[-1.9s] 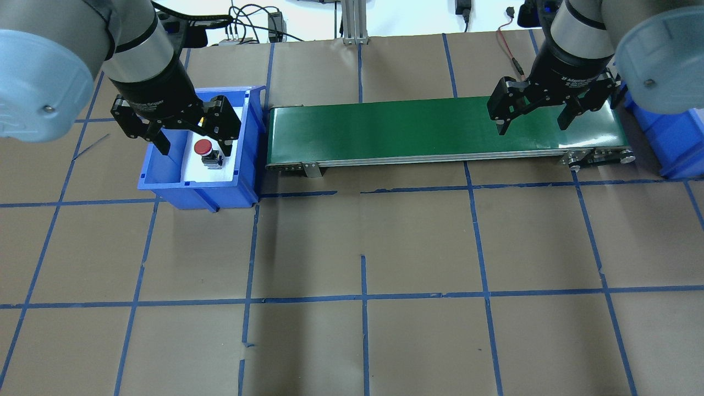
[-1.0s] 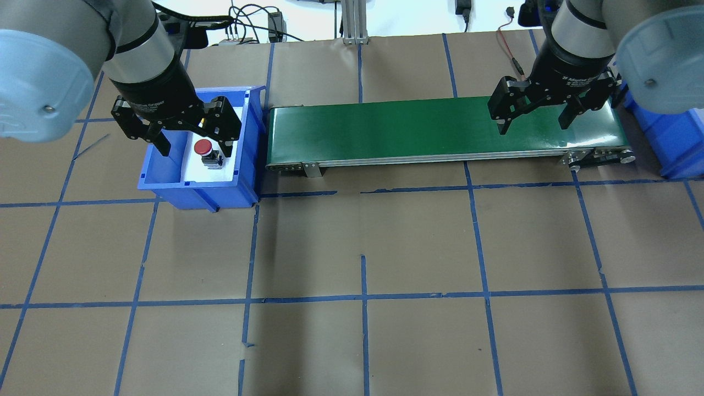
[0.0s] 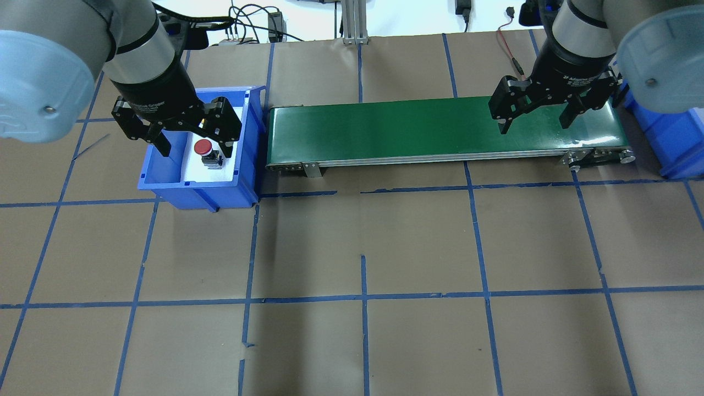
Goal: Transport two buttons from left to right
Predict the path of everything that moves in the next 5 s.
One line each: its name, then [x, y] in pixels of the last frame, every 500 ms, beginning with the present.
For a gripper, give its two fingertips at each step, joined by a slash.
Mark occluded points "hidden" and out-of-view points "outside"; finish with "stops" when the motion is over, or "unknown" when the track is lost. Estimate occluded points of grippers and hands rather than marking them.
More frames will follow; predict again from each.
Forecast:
red push button: [208, 154] [208, 154] [208, 154] [208, 154] [208, 154] [208, 154] [208, 154] [208, 154] [208, 154] [208, 154] [198, 141]
robot's left gripper: [171, 152]/[228, 153] [172, 152]/[228, 152] [172, 152]/[229, 153] [162, 147]/[218, 146] [150, 135]/[198, 137] [169, 136]/[210, 139] [182, 145]/[219, 148] [186, 151]/[221, 153] [188, 150]/[221, 152] [194, 151]/[216, 152] [192, 142]/[207, 143]

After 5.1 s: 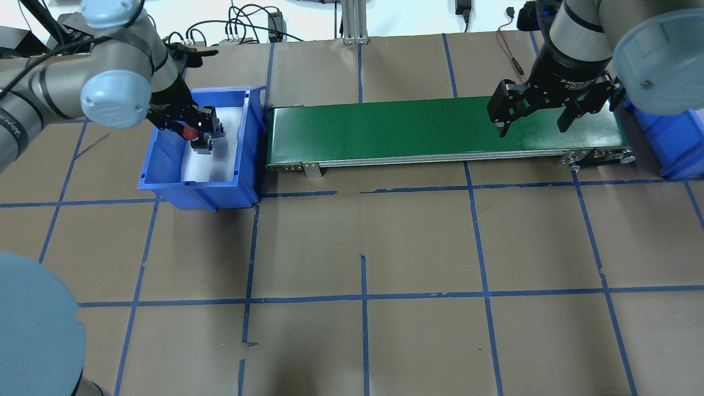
red push button: [197, 140] [193, 115] [236, 102] [275, 111] [284, 127] [283, 127] [281, 126] [284, 129] [292, 128] [300, 128] [306, 128]
robot's left gripper: [189, 139]/[205, 140] [179, 108]/[197, 108] [235, 94]/[252, 92] [265, 111]/[282, 108] [275, 128]/[291, 125] [272, 125]/[288, 124] [272, 126]/[287, 125] [271, 128]/[291, 126] [259, 112]/[293, 110] [227, 112]/[269, 110] [200, 163]/[246, 162]

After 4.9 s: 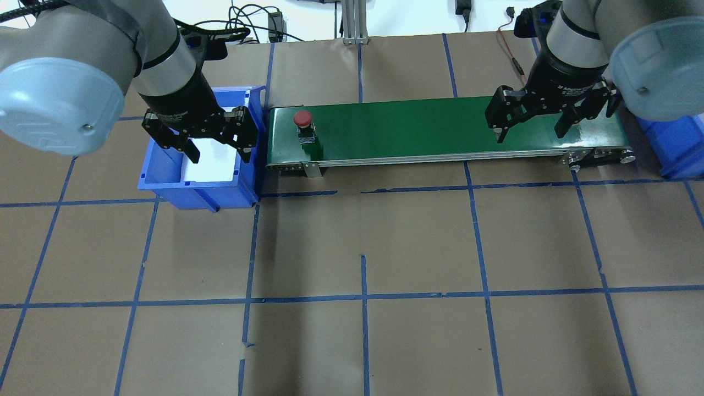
red push button: [306, 128] [310, 127] [316, 127] [322, 126] [328, 125] [333, 125] [338, 125] [346, 124] [352, 124] [359, 124] [365, 124]
yellow push button: hidden hidden [209, 123] [209, 123] [209, 123] [209, 123] [209, 123] [207, 109] [232, 95] [263, 102] [282, 120]
robot's left gripper: [200, 156]/[246, 156] [200, 173]/[246, 171] [195, 145]/[239, 143] [178, 110]/[216, 108] [180, 117]/[214, 116] [190, 120]/[221, 119] [193, 119]/[219, 118] [189, 104]/[206, 103] [199, 85]/[218, 83] [258, 97]/[277, 93] [273, 123]/[290, 122]

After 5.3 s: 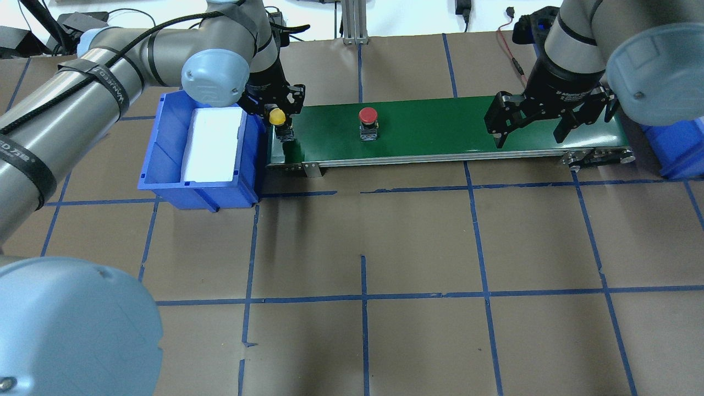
red push button: [368, 123] [374, 123] [380, 123] [386, 123] [392, 123] [397, 123] [402, 122] [408, 122] [414, 122] [420, 121] [425, 121]
yellow push button: [282, 124] [284, 126] [286, 127] [290, 128] [296, 128] [301, 128] [306, 127] [312, 126] [318, 126] [323, 126] [329, 125]
robot's left gripper: [270, 122]/[288, 121] [271, 121]/[288, 121] [270, 124]/[290, 123] [256, 114]/[293, 112] [224, 133]/[266, 131] [191, 167]/[237, 167] [185, 160]/[233, 161] stops
robot's right gripper: [500, 144]/[555, 139] [500, 144]/[555, 139] [500, 144]/[555, 139] [500, 144]/[555, 139] [500, 144]/[555, 139] [500, 144]/[555, 139] [502, 139]/[557, 134] [529, 125]/[587, 122] [534, 121]/[594, 118] [499, 136]/[558, 127] [506, 138]/[564, 129]

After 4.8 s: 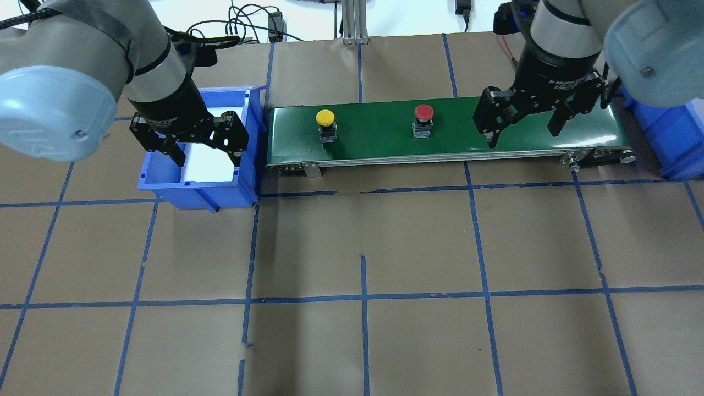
red push button: [422, 121] [428, 121] [434, 121] [439, 120] [445, 120] [450, 120] [455, 120] [460, 119] [467, 119] [473, 119] [477, 119]
yellow push button: [327, 125] [332, 125] [337, 125] [343, 125] [348, 124] [353, 124] [358, 124] [363, 124] [371, 124] [376, 123] [380, 123]
robot's right gripper: [491, 144]/[549, 133] [514, 129]/[572, 124] [515, 125]/[574, 120] [515, 124]/[573, 119] [515, 125]/[573, 120] [542, 116]/[598, 111] [567, 95]/[617, 90] [546, 98]/[590, 93] [531, 101]/[572, 96] [525, 103]/[567, 95] [522, 109]/[564, 105]

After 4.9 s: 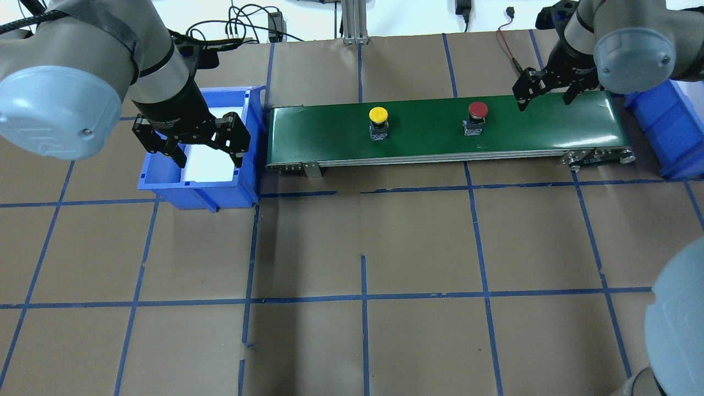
red push button: [475, 119] [483, 119] [487, 118] [492, 118] [498, 118] [501, 118] [507, 117] [512, 116] [529, 107] [556, 92] hidden
yellow push button: [378, 123] [386, 123] [390, 123] [395, 122] [400, 122] [404, 122] [410, 121] [416, 121] [421, 121] [425, 121] [431, 120]
robot's right gripper: [522, 109]/[565, 104] [521, 107]/[563, 104] [516, 105]/[559, 103] [515, 106]/[557, 104] [503, 105]/[544, 102] [493, 106]/[533, 103] [493, 112]/[532, 109] [503, 119]/[533, 115] [514, 111]/[530, 109] [573, 92]/[590, 89] [703, 99]/outside

